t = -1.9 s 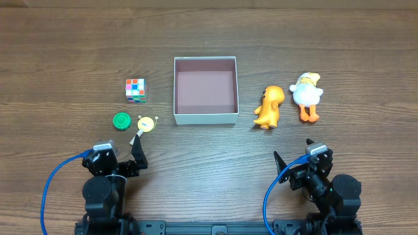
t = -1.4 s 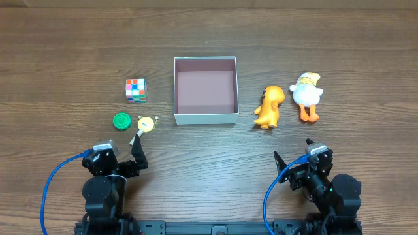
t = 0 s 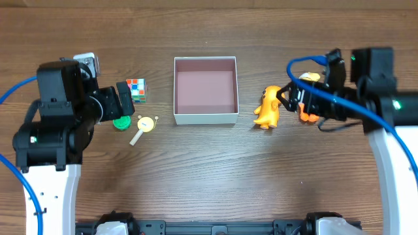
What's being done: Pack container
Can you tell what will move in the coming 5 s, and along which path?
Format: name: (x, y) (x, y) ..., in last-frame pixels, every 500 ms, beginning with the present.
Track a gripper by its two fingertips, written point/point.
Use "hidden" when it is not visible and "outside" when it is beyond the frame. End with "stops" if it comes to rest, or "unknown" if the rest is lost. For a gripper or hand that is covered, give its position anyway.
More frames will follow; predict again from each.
orange toy dinosaur: (270, 107) (270, 107) (268, 102) (255, 78) (194, 82) (190, 95) stops
white plush duck: (307, 97) (307, 97) (307, 97) (307, 97) (307, 97) (307, 97) (307, 97) (307, 97) (305, 99) (234, 75) (222, 93)
right gripper: (278, 95)/(308, 76) (271, 97)/(294, 104) (261, 100)/(277, 105) (248, 78)/(265, 80) (189, 83)/(203, 82) (187, 91)/(206, 91) (222, 70)/(253, 73) (294, 71)/(322, 84) (296, 95)/(314, 101) (226, 77)/(246, 78) (216, 89)/(239, 90)

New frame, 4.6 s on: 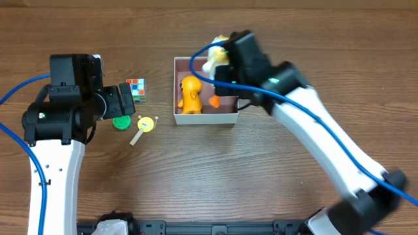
white plush duck: (219, 70) (222, 94) stops
multicoloured puzzle cube: (137, 91) (137, 91) (137, 91) (137, 91) (137, 91) (136, 90) (135, 89) (155, 74) (184, 63) (203, 74) (209, 77)
left gripper: (126, 84)/(83, 89) (126, 84)/(83, 89) (126, 84)/(83, 89) (129, 78)/(86, 84) (147, 81)/(116, 84) (146, 83)/(119, 86) (145, 84)/(123, 87) (166, 71)/(145, 71) (196, 62)/(173, 58) (217, 75)/(193, 68) (201, 80)/(168, 73)
right gripper: (212, 73)/(232, 73) (221, 86)/(246, 87) (244, 73)/(281, 76) (323, 78)/(356, 95) stops

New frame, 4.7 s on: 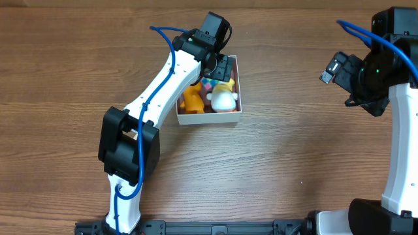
green round toy: hidden hidden (121, 121) (121, 121) (122, 121) (122, 122) (123, 122) hidden hidden (206, 93) (206, 92)
left gripper: (226, 80)/(201, 72) (185, 80)/(146, 73) (151, 98)/(107, 96) (142, 106)/(108, 108) (135, 112)/(109, 116) (134, 116)/(111, 119) (133, 119)/(113, 123) (155, 102)/(137, 102) (191, 80)/(173, 75) (216, 95)/(195, 90) (178, 98)/(151, 96)

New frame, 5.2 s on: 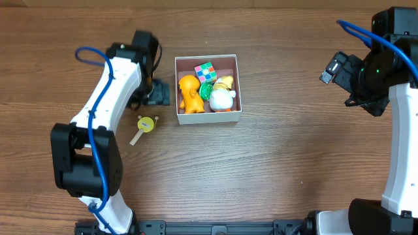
yellow rattle drum with wooden handle: (144, 128) (144, 128) (144, 128) (144, 128) (146, 119) (168, 70) (207, 82) (209, 89) stops
left gripper: (166, 99)/(136, 98) (160, 125)/(132, 122) (152, 133)/(131, 126) (148, 130)/(137, 123) (151, 120)/(140, 116) (173, 70)/(163, 67) (212, 78)/(200, 76) (204, 75)/(169, 70) (130, 87)/(60, 91) (114, 99)/(29, 97) (114, 99)/(29, 97)
right gripper: (322, 80)/(355, 97) (322, 79)/(355, 96) (322, 79)/(355, 96) (322, 78)/(355, 95) (322, 78)/(355, 95) (322, 78)/(355, 95) (322, 78)/(356, 95) (326, 85)/(363, 100) (351, 149)/(401, 153) (351, 163)/(402, 164) (346, 141)/(397, 141)

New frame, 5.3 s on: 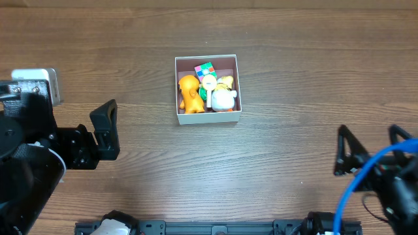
left gripper: (114, 99)/(29, 97) (114, 99)/(29, 97) (114, 99)/(29, 97) (114, 99)/(29, 97) (114, 99)/(29, 97) (110, 98)/(27, 96) (66, 88)/(5, 108) (101, 115)/(59, 128) (122, 136)/(89, 145) (130, 141)/(100, 147) (132, 143)/(103, 148)
right gripper: (342, 126)/(394, 126) (288, 144)/(322, 140) (283, 148)/(317, 142) (281, 149)/(313, 144) stops

